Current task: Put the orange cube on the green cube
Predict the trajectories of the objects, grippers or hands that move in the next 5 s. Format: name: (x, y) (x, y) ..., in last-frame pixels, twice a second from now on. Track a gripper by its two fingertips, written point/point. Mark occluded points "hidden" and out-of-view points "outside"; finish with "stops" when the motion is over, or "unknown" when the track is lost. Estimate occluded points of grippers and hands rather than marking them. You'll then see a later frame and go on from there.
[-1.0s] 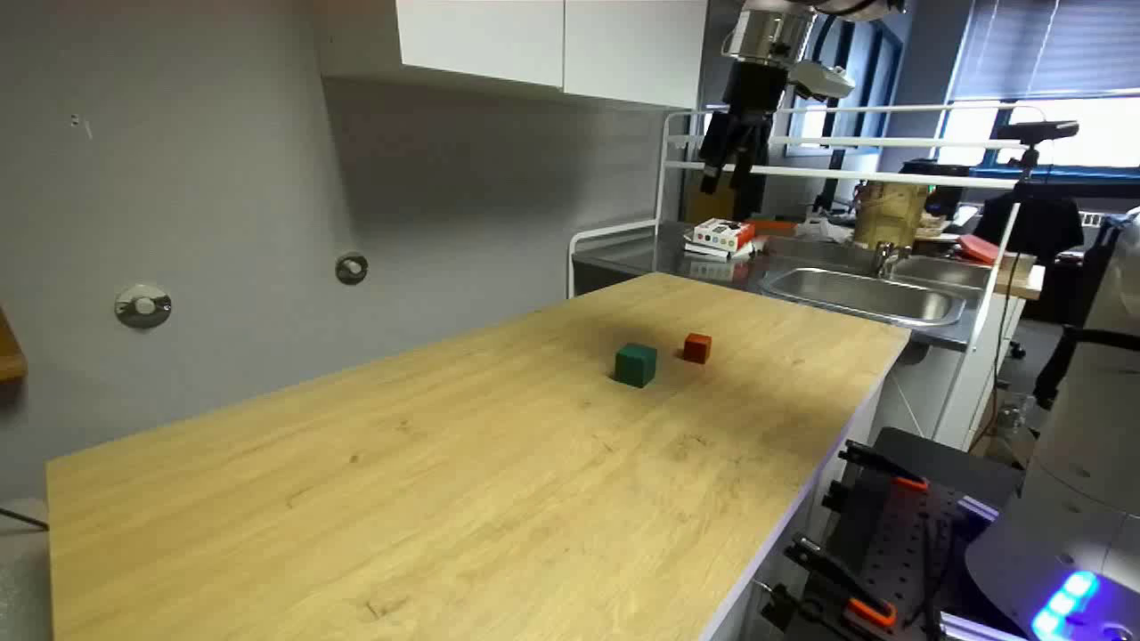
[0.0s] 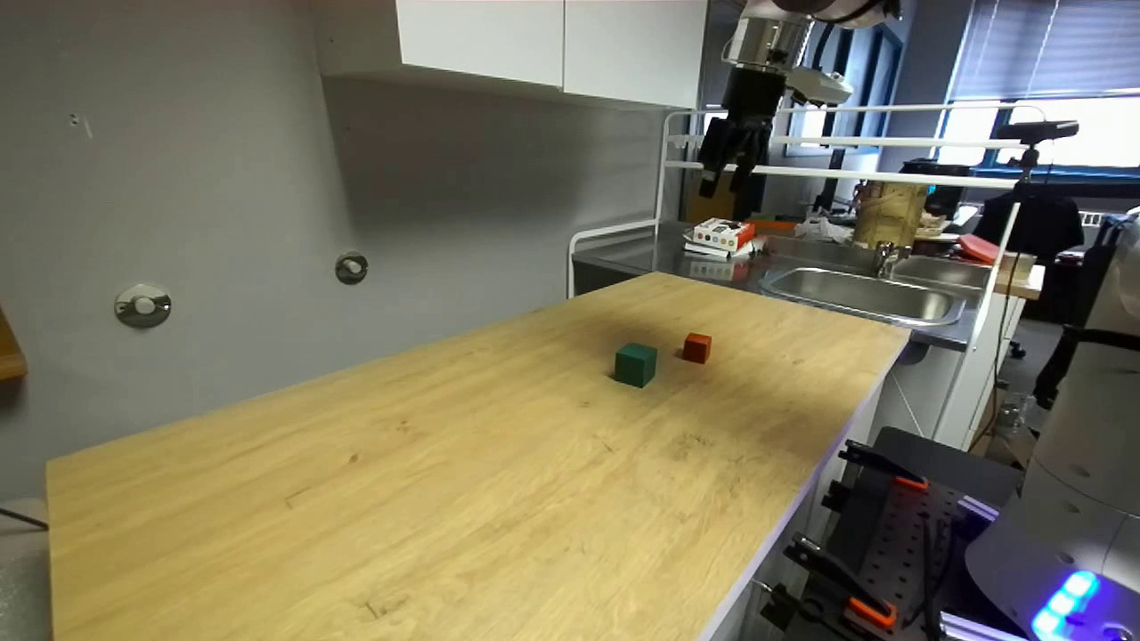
orange cube: (696, 347) (696, 347) (696, 347) (697, 347) (700, 345) (682, 327) (650, 321) (633, 328) (637, 332) (641, 334) (645, 338)
gripper: (735, 193)/(708, 196) (732, 247)/(701, 249) (723, 308)/(690, 308) (718, 335)/(684, 337) (704, 347)/(687, 348) (687, 329)/(672, 330) (653, 321)/(638, 323) (635, 327)/(621, 331) (640, 330)/(626, 336) (644, 331)/(630, 337) (648, 334)/(633, 341)

